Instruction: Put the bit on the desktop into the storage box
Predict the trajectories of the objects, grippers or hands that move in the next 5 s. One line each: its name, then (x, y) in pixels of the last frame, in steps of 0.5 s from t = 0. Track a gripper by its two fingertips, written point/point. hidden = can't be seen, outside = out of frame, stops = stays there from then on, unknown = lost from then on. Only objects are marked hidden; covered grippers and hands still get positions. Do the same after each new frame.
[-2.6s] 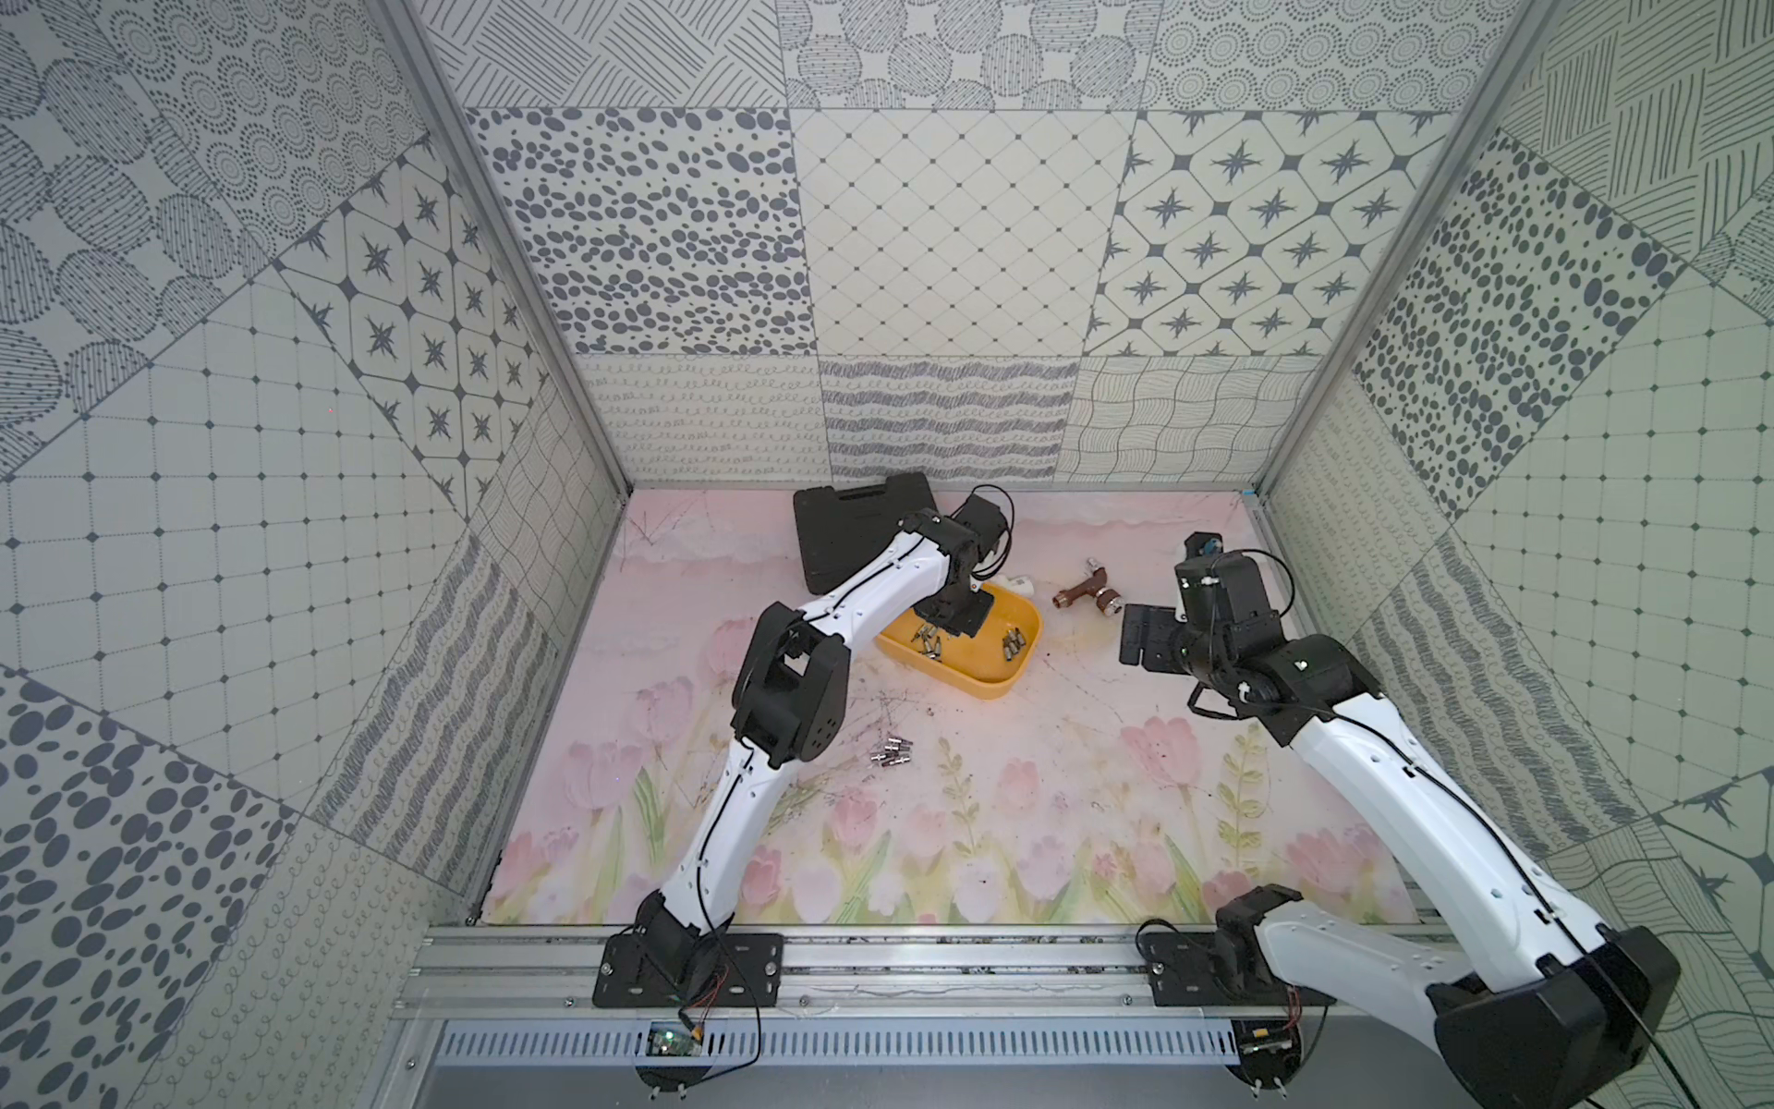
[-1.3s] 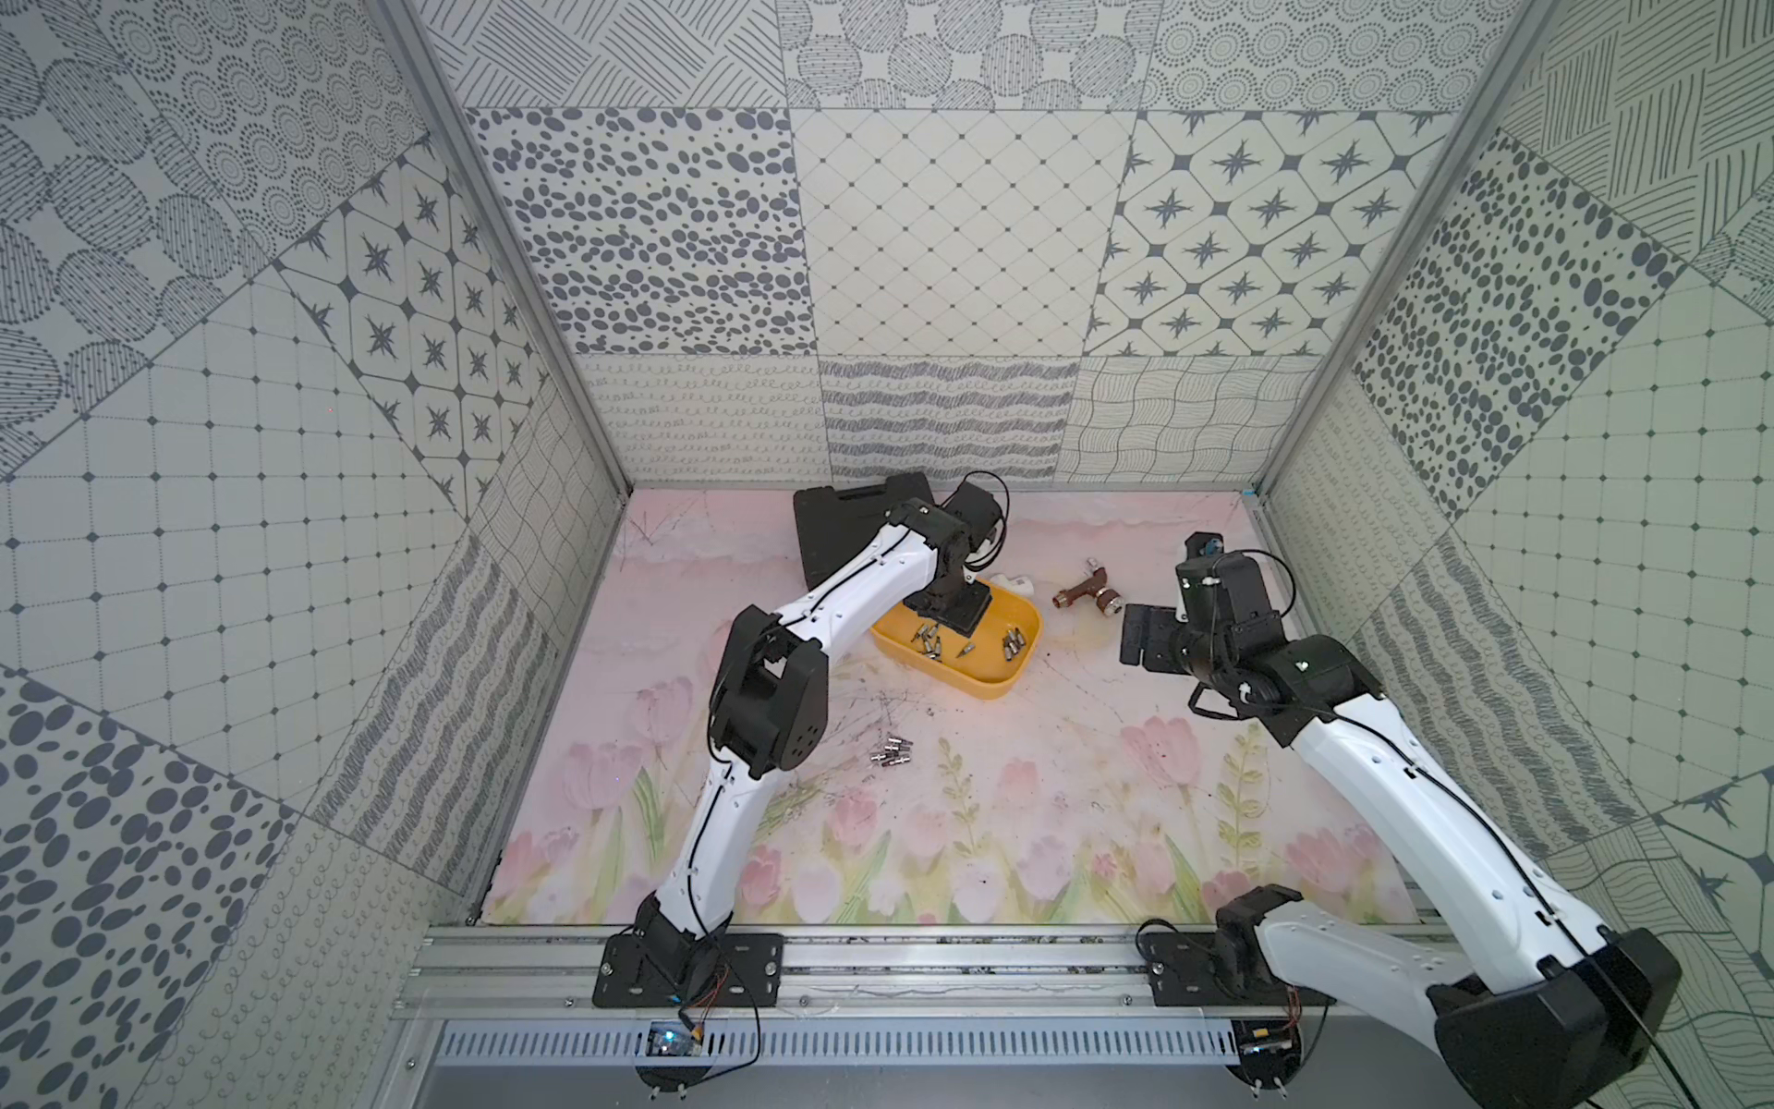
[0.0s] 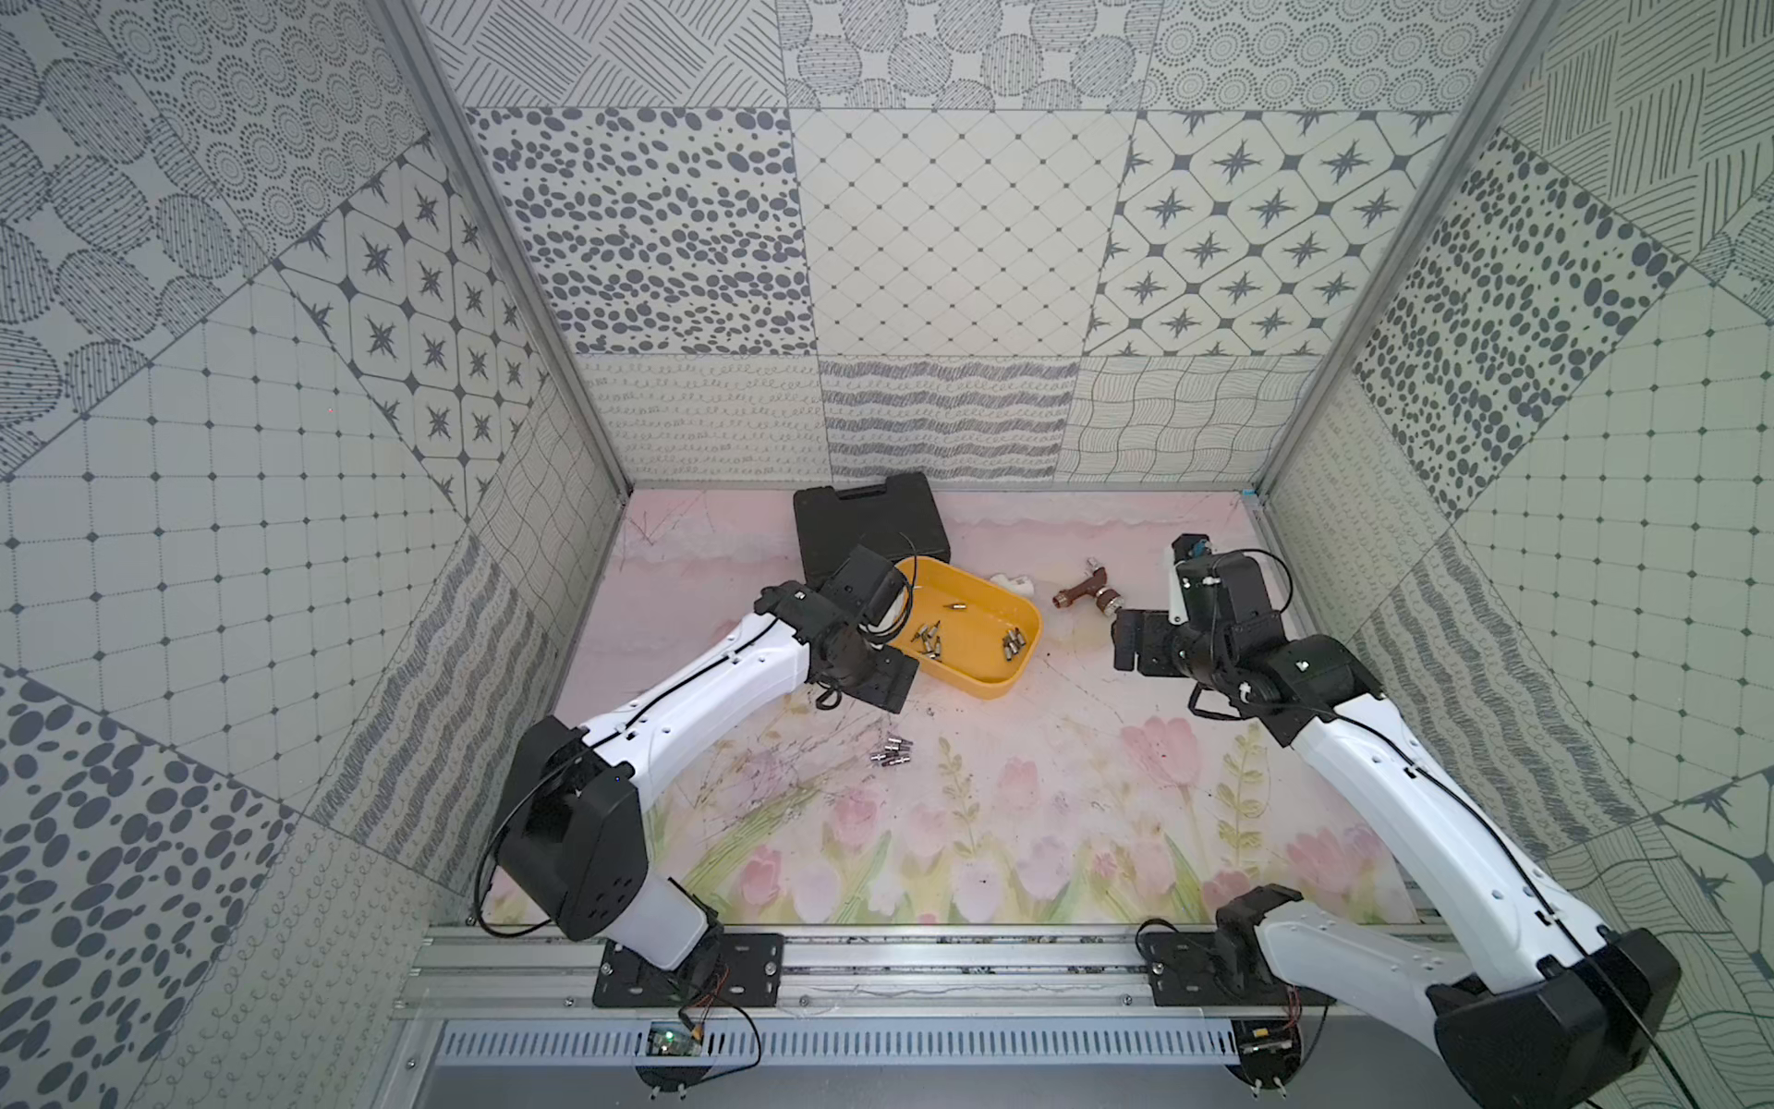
robot's left gripper: (843, 668)/(902, 691) (838, 707)/(885, 724) (872, 747)/(904, 765) (893, 763)/(915, 777) stops

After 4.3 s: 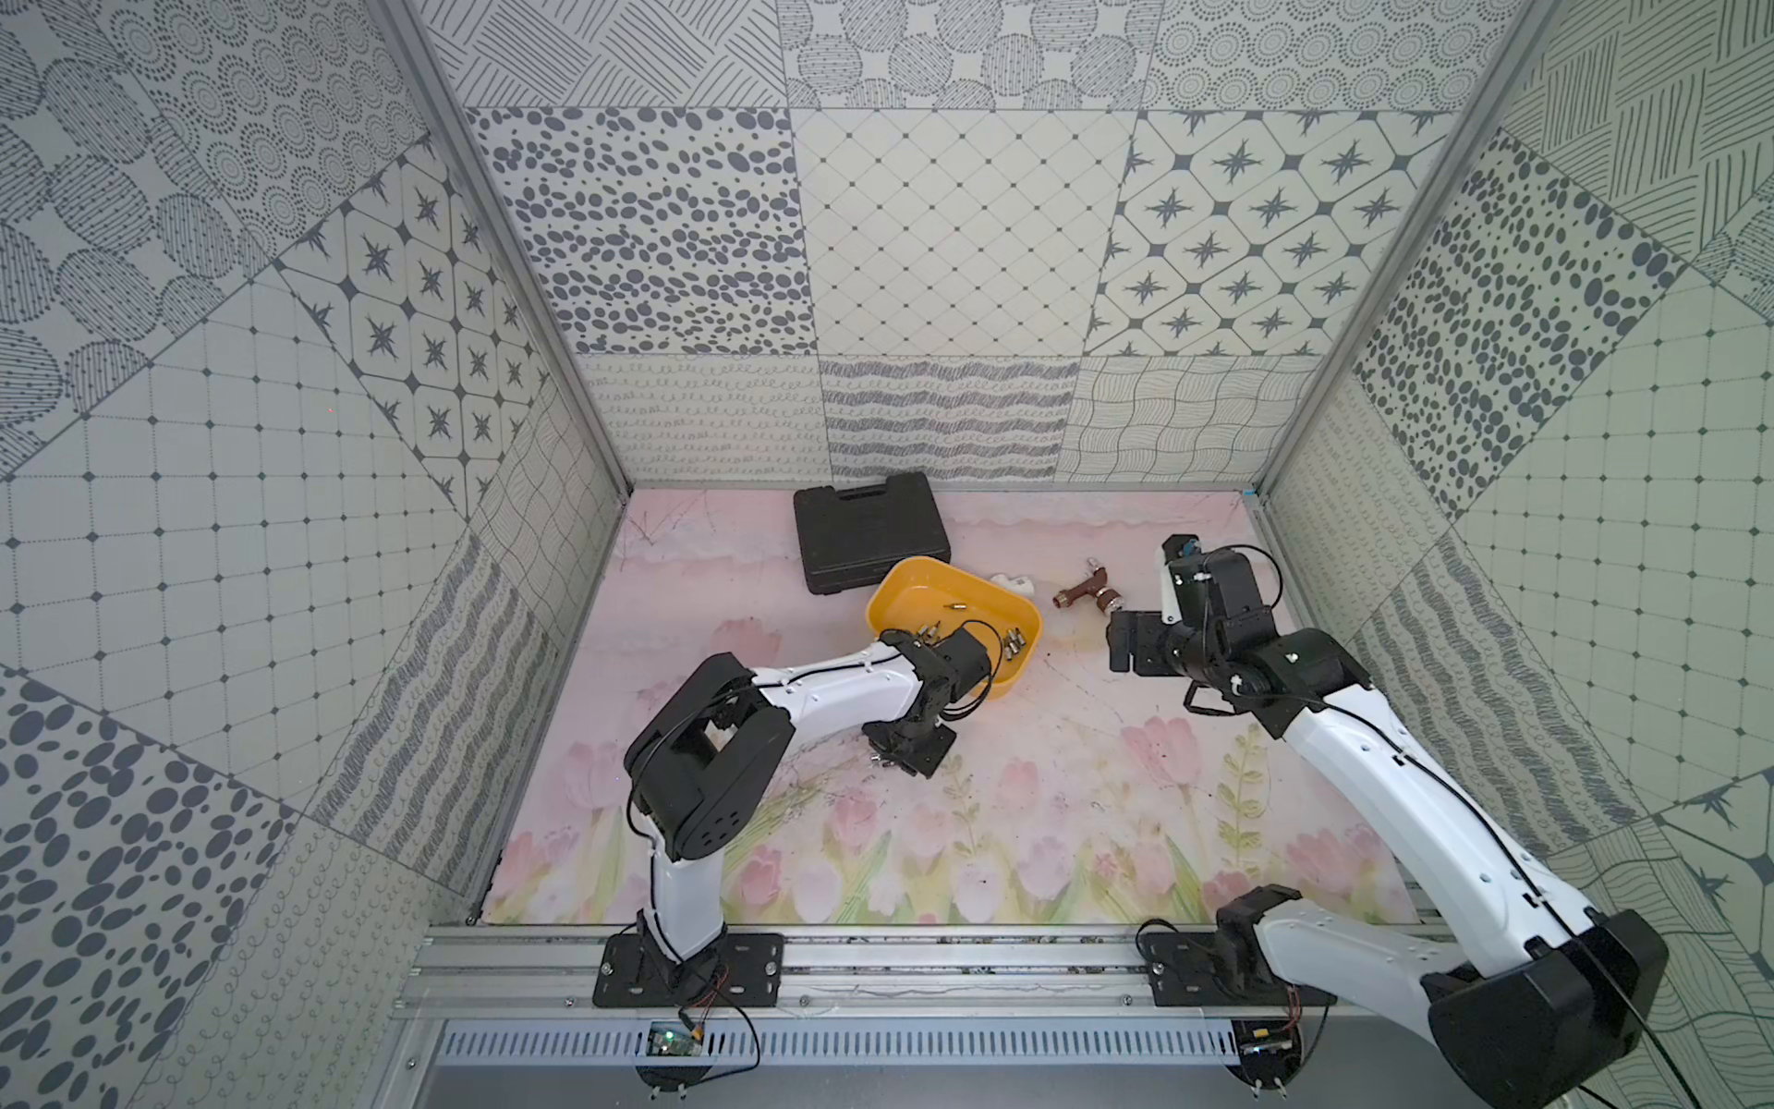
robot's left gripper: (902, 757)/(913, 765) (903, 762)/(915, 771) (906, 766)/(915, 772) (912, 762)/(919, 768) (934, 708)/(942, 713) (952, 631)/(960, 635) (963, 625)/(970, 628) (962, 641)/(969, 645) (957, 639)/(975, 648) (934, 633)/(965, 649) (876, 692)/(914, 711)

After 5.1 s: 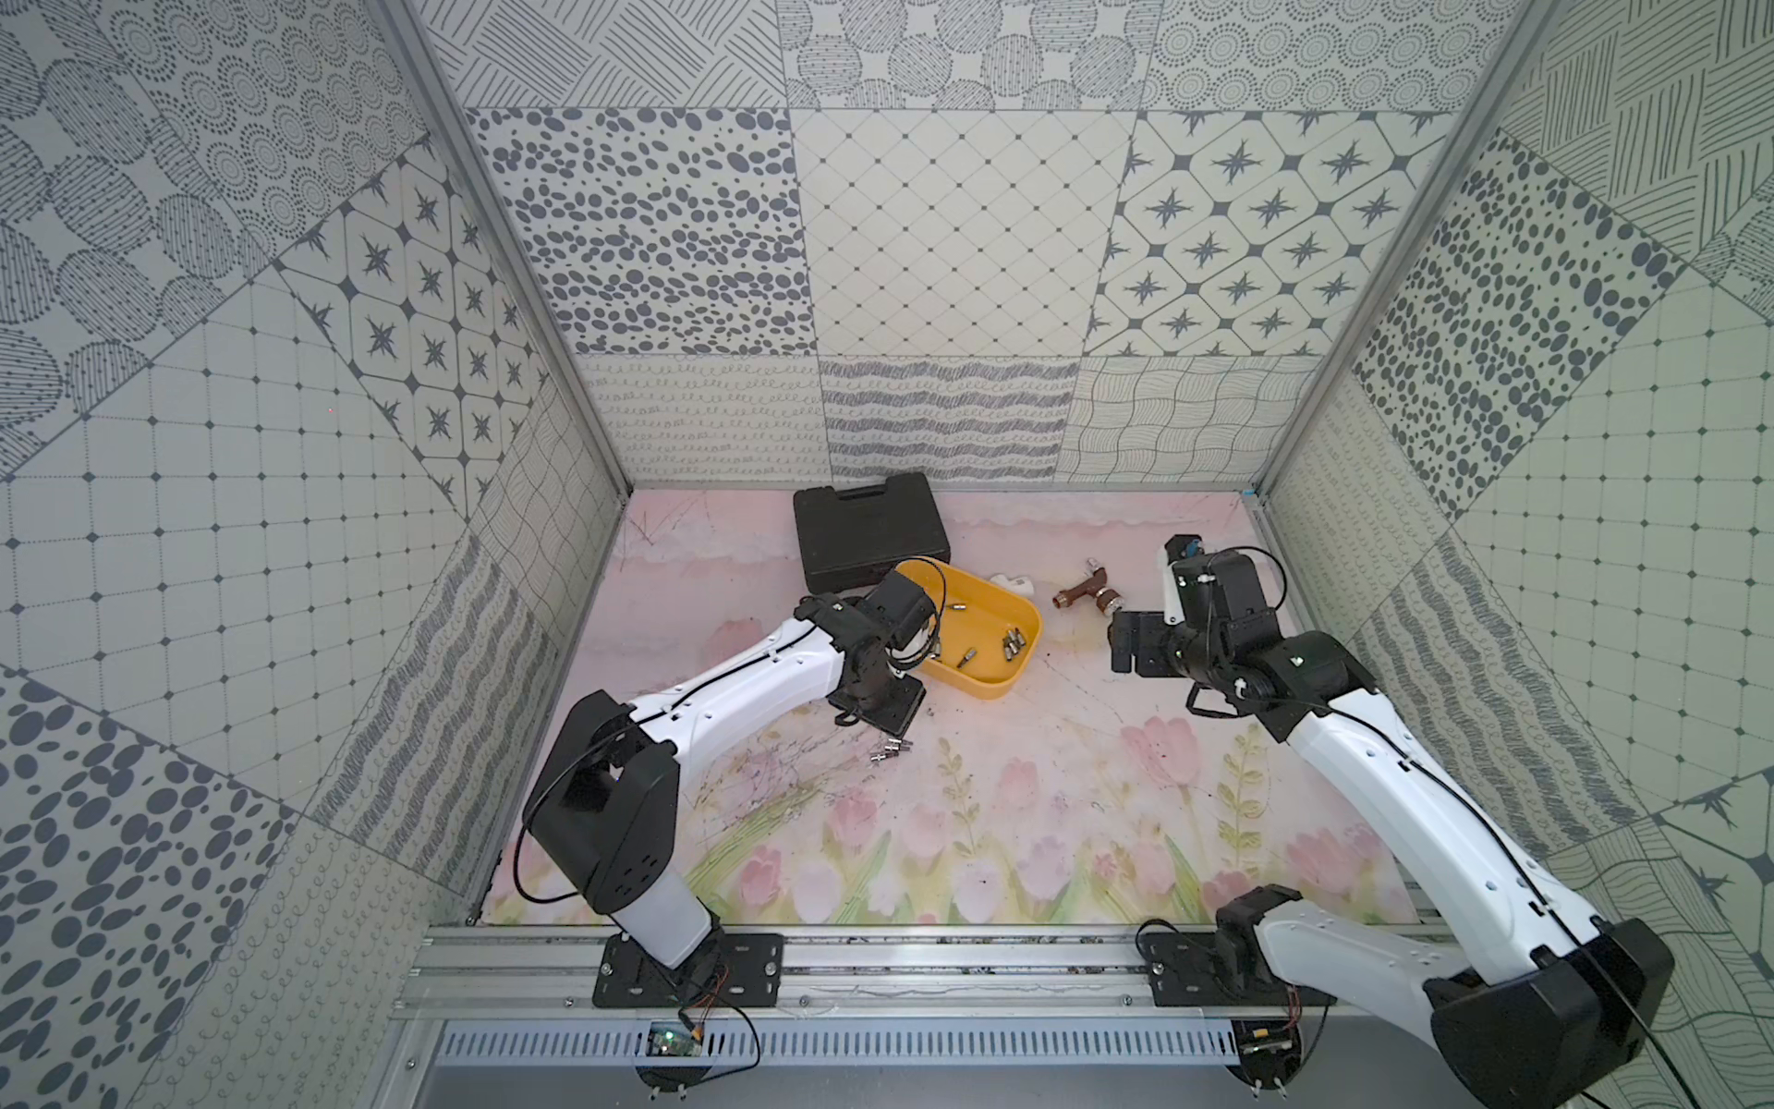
robot's left gripper: (870, 703)/(907, 722) (870, 731)/(904, 749) (878, 746)/(903, 761) (881, 751)/(902, 765) (876, 762)/(894, 774) (882, 770)/(891, 777) (882, 772)/(889, 777) (898, 744)/(905, 748) (931, 667)/(938, 670) (950, 627)/(957, 630) (956, 631)/(963, 635)

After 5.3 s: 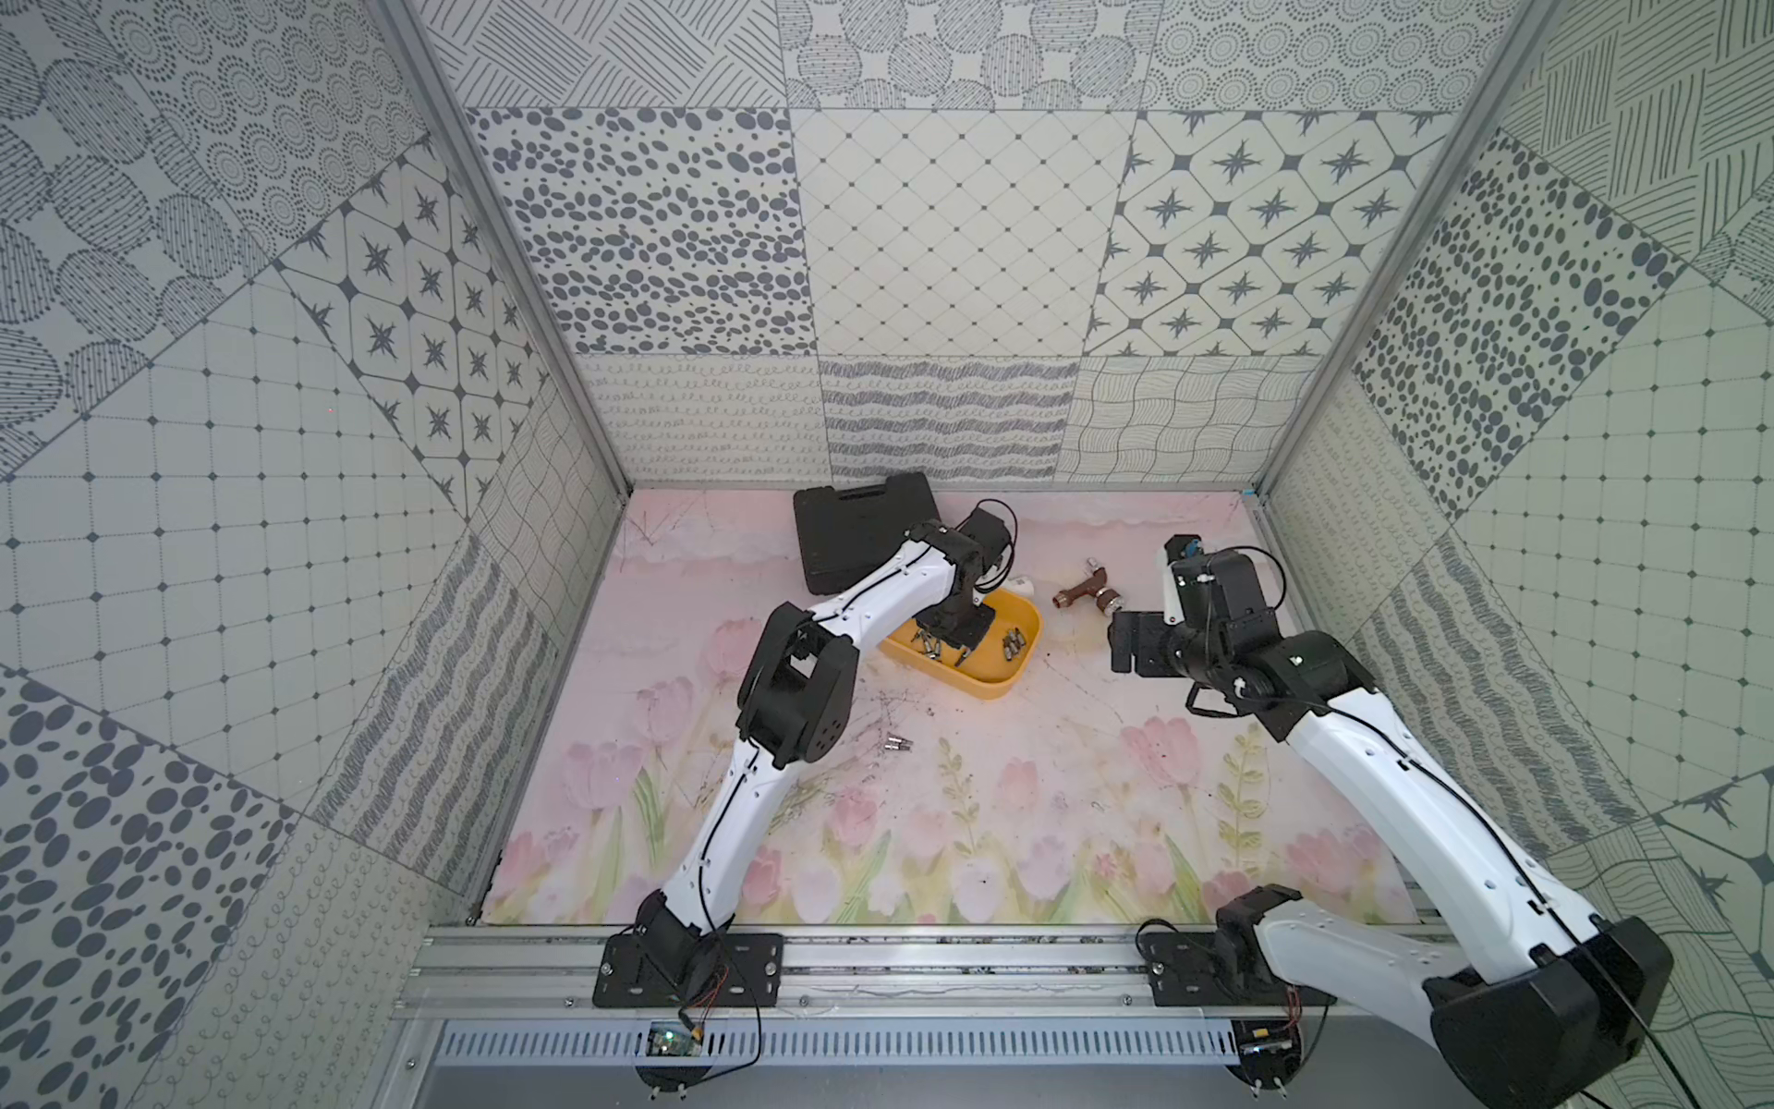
robot's left gripper: (956, 640)/(963, 644) (954, 644)/(963, 650) (950, 635)/(970, 646) (945, 613)/(974, 627) (896, 638)/(938, 653) (810, 690)/(861, 687) (769, 709)/(829, 684) (727, 728)/(772, 680) stops
robot's right gripper: (1111, 631)/(1185, 632) (1112, 632)/(1185, 632) (1112, 632)/(1185, 632) (1112, 634)/(1186, 634) (1089, 650)/(1153, 645) (1025, 677)/(1080, 658) (976, 709)/(1018, 681) (918, 737)/(947, 708) (890, 755)/(910, 730) stops

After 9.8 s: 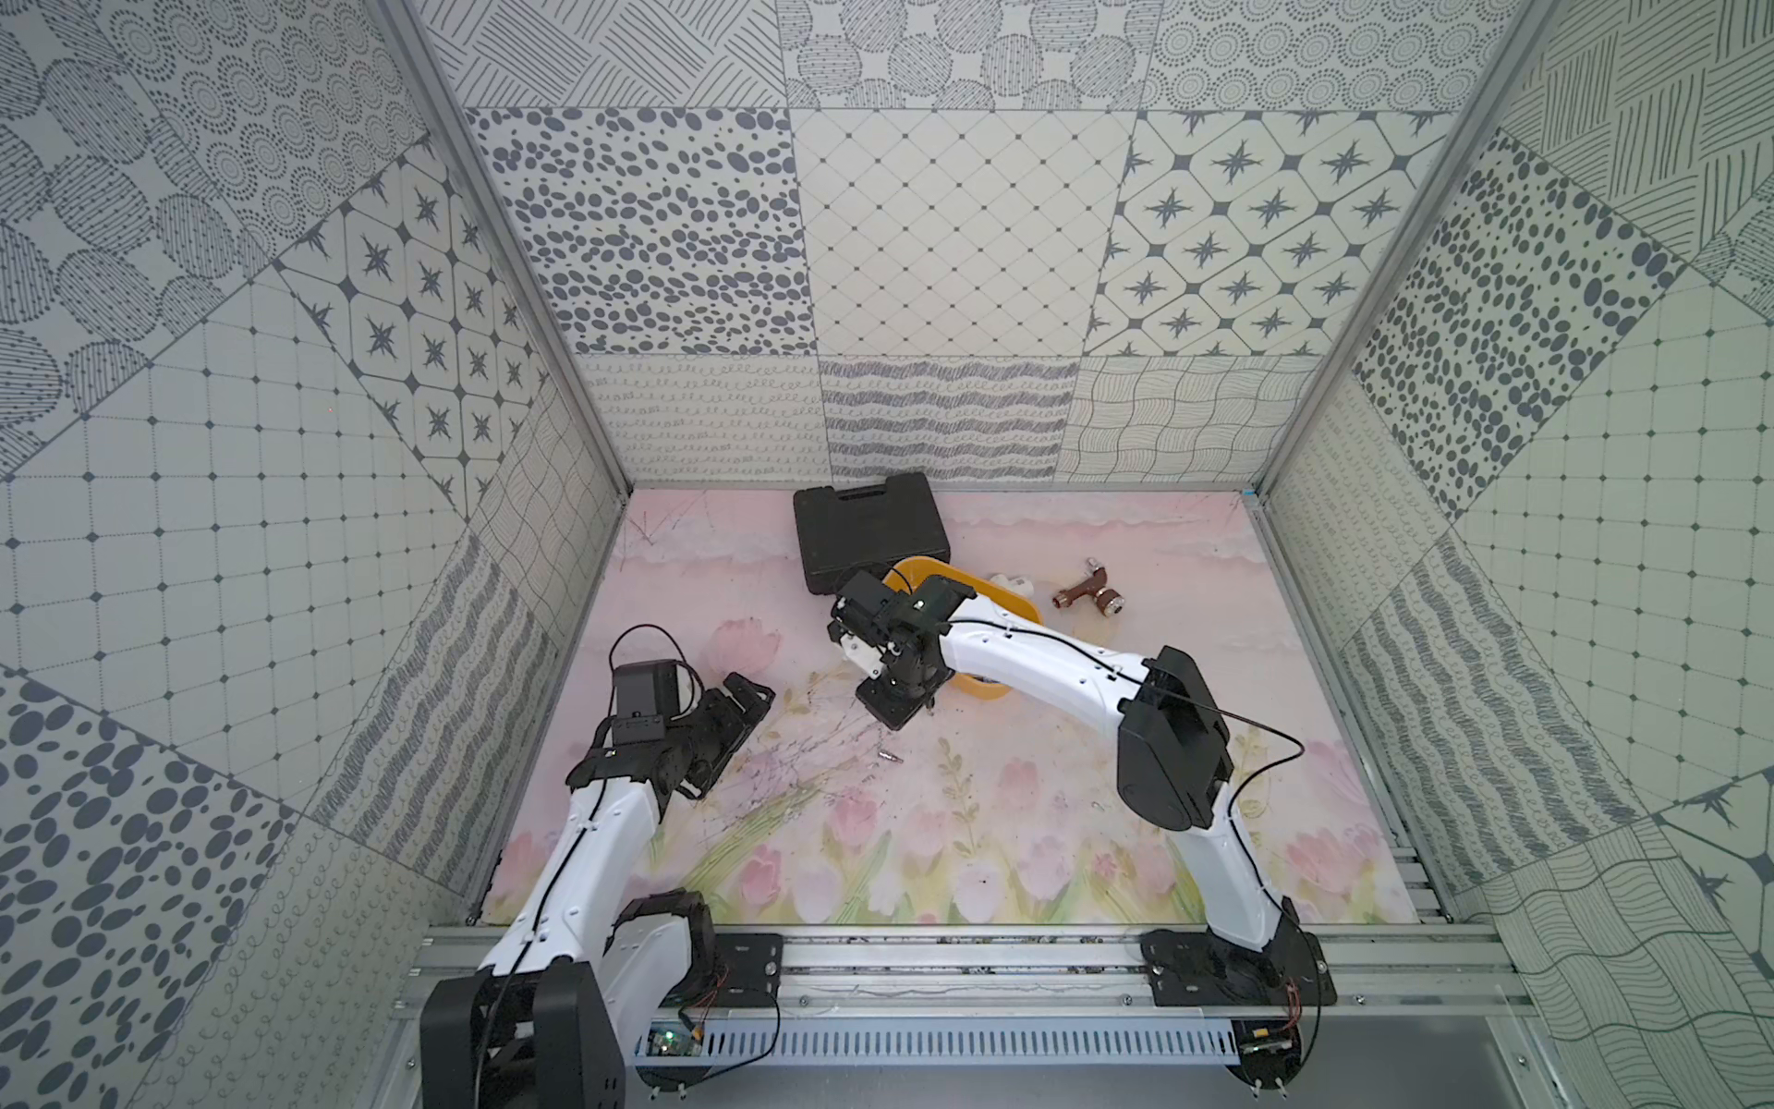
small silver bit: (890, 757) (884, 774) hidden hidden hidden hidden (884, 804) hidden hidden hidden hidden
robot's left gripper: (731, 747)/(770, 694) (786, 784)/(831, 736) (847, 845)/(903, 805) (892, 839)/(944, 798) (897, 826)/(949, 786) (893, 814)/(948, 778) (893, 775)/(957, 777) (868, 786)/(917, 815) (871, 791)/(900, 818) (875, 796)/(897, 818) (879, 809)/(891, 821)
robot's right gripper: (888, 715)/(894, 710) (949, 645)/(955, 641) (964, 619)/(970, 617) (961, 637)/(982, 630) (975, 628)/(998, 620) (987, 652)/(1012, 642) (1001, 654)/(1028, 644) (1012, 654)/(1042, 644) (1040, 650)/(1096, 641) (1060, 651)/(1117, 647) (1061, 650)/(1118, 647)

